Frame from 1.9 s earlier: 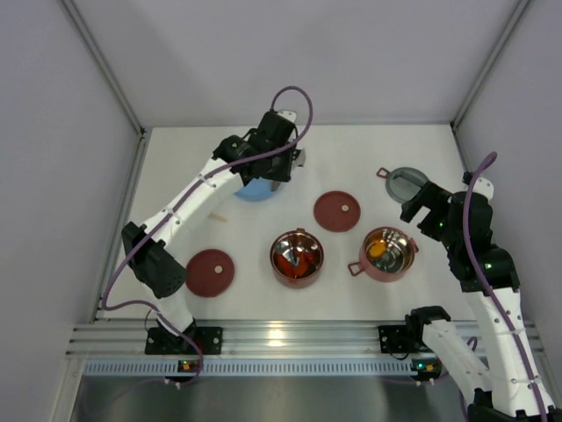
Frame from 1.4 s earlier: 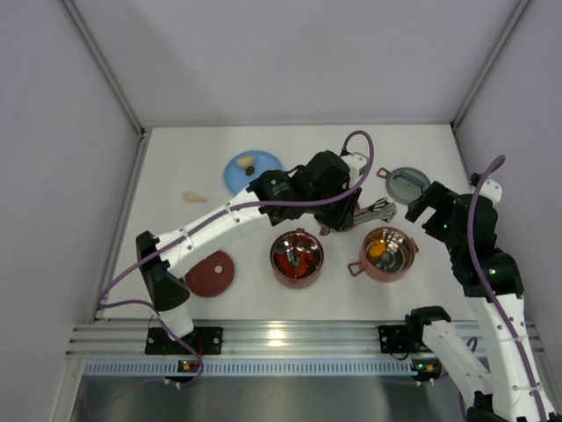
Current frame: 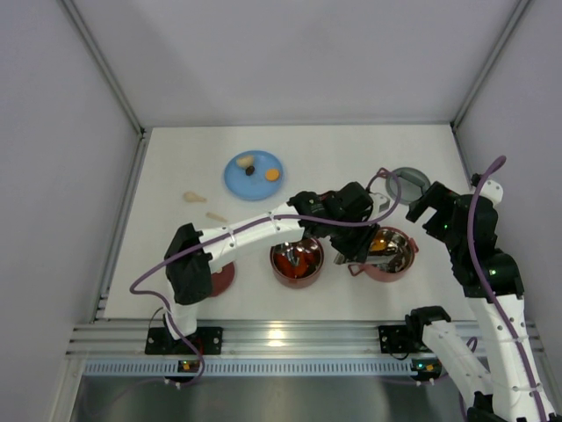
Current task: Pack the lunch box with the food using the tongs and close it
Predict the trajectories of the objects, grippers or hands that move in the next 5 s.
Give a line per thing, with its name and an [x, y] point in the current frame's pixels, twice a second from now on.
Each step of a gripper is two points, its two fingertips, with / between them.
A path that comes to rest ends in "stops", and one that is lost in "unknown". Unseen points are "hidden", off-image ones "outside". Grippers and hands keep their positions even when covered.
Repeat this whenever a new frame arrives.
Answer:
metal tongs: [367, 256] [376, 251] [357, 223] [261, 170] [252, 171] [247, 172] [246, 170] [246, 169] [245, 168] [245, 168] [270, 183]
robot's left gripper: [355, 255]/[364, 261] [356, 245]/[369, 255] [338, 221]/[351, 229] [252, 175]/[265, 176] [235, 176]/[247, 176] [233, 176]/[247, 176] [236, 174]/[249, 174] [236, 174]/[250, 174] [239, 175]/[248, 176] [239, 174]/[248, 174] [239, 167]/[248, 167]

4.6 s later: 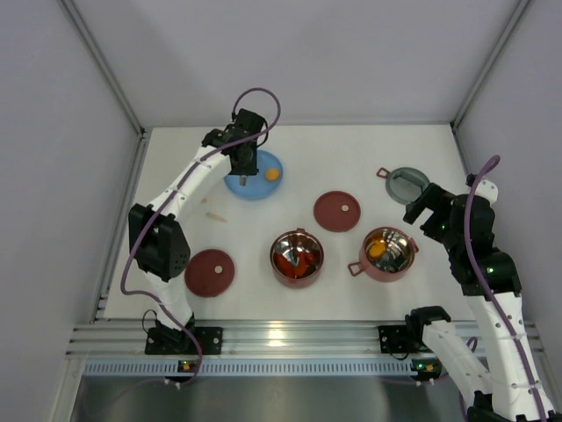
metal tongs: [245, 168] [275, 186] [309, 208] [343, 229] [350, 240] [356, 250] [356, 246] [350, 243] [353, 239] [355, 230] [328, 207]
beige dumpling: hidden hidden hidden [381, 224] [389, 239] [391, 251] [393, 247] stops
robot's left gripper: [239, 173]/[247, 173] [242, 167]/[251, 167] [300, 193]/[309, 197] [325, 230]/[332, 236] [333, 238]/[340, 244] [340, 247]/[347, 253] [339, 242]/[349, 250] [336, 238]/[347, 247] [337, 235]/[348, 244] [340, 233]/[350, 242] [304, 187]/[317, 193]

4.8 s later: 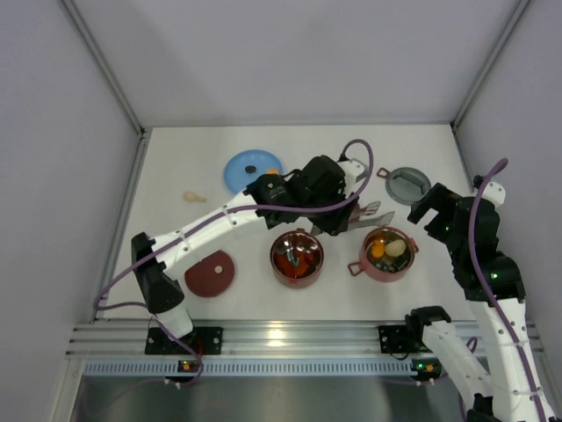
metal tongs: [355, 220] [288, 188] [243, 169] [246, 173] [247, 181] [252, 178] [300, 197] [343, 231] [347, 252] [347, 251] [331, 234]
small dark round food piece: [250, 170] hidden hidden hidden hidden hidden hidden [374, 222] [378, 249] [377, 257] [377, 260]
robot's left gripper: [333, 218]/[344, 226] [249, 165]/[263, 166] [234, 177]/[247, 177] [239, 180]/[250, 180] [241, 189]/[252, 189] [243, 185]/[250, 185] [298, 187]/[306, 190] [329, 235]/[335, 240] [332, 251]/[338, 257] [335, 252]/[341, 258] [338, 242]/[346, 250]

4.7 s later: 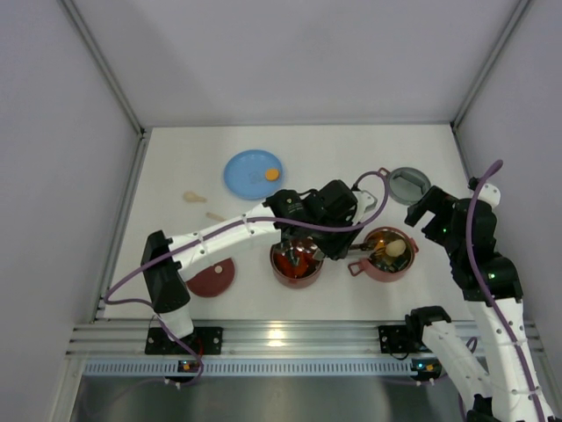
metal tongs: [348, 249] [317, 221] [286, 194] [263, 174] [264, 178] [265, 180] [285, 179] [320, 188] [340, 230] [353, 255] [354, 254]
round orange food slice: [272, 174] [272, 174] [272, 174] [272, 174] [272, 174] hidden hidden [338, 175] [363, 222] [379, 250] [378, 249]
robot's left gripper: [336, 248]/[344, 256] [326, 220]/[336, 226] [253, 170]/[266, 170] [250, 178]/[264, 178] [254, 185]/[267, 185] [256, 186]/[266, 186] [254, 177]/[265, 177] [314, 197]/[324, 202] [335, 246]/[343, 256] [340, 251]/[348, 259] [340, 249]/[348, 258]

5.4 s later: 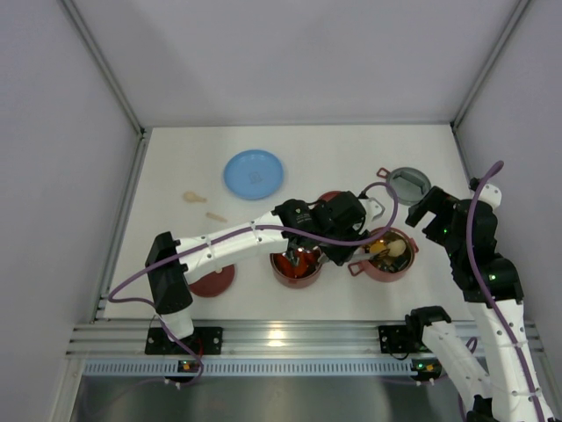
metal tongs: [354, 254] [355, 253] [350, 241] [323, 188] [304, 157] [303, 162] [302, 170] [303, 175] stops
round orange food slice: [378, 249] [378, 257] stops
robot's left gripper: [339, 248]/[349, 258] [340, 248]/[350, 258] [340, 243]/[350, 253] [293, 189]/[306, 194] [289, 158]/[301, 160] [290, 169]/[301, 170] [284, 184]/[299, 186] [291, 182]/[307, 187] [304, 179]/[318, 186] [315, 199]/[327, 206] [315, 205]/[323, 209]

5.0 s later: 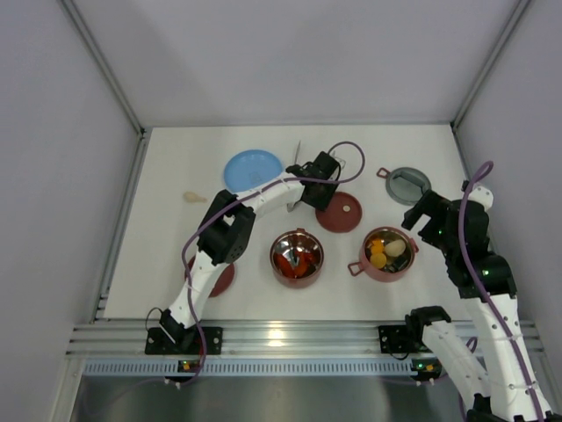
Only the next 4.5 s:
beige dumpling: [395, 248] [395, 248] [395, 248] [395, 248] [395, 248] [394, 248] [391, 249] [385, 249] [374, 246] [371, 245]
round orange food slice: [378, 260] [378, 260] [378, 260] [378, 260] [378, 260] [377, 261] [374, 262] [370, 263] [361, 262] [358, 261]
pink steel lunch box bowl with handles: [387, 254] [387, 254] [387, 254] [387, 254] [387, 254] [386, 255] [383, 255] [377, 256] [367, 255] [364, 254]
robot's left gripper: [315, 205]/[323, 209] [317, 207]/[318, 207] [315, 204]/[316, 204] [317, 204]/[319, 204] [318, 204]/[319, 205] [318, 205]/[319, 205] [318, 205]/[320, 205] [318, 206]/[319, 206] [315, 202]/[317, 202] [311, 196]/[313, 196]
robot's right gripper: [408, 212]/[439, 228] [410, 212]/[441, 230] [409, 229]/[436, 251] [407, 235]/[428, 261] [418, 230]/[434, 259] [418, 234]/[430, 263] [411, 241]/[419, 262] [401, 234]/[408, 254] [382, 224]/[391, 243] [385, 206]/[394, 226]

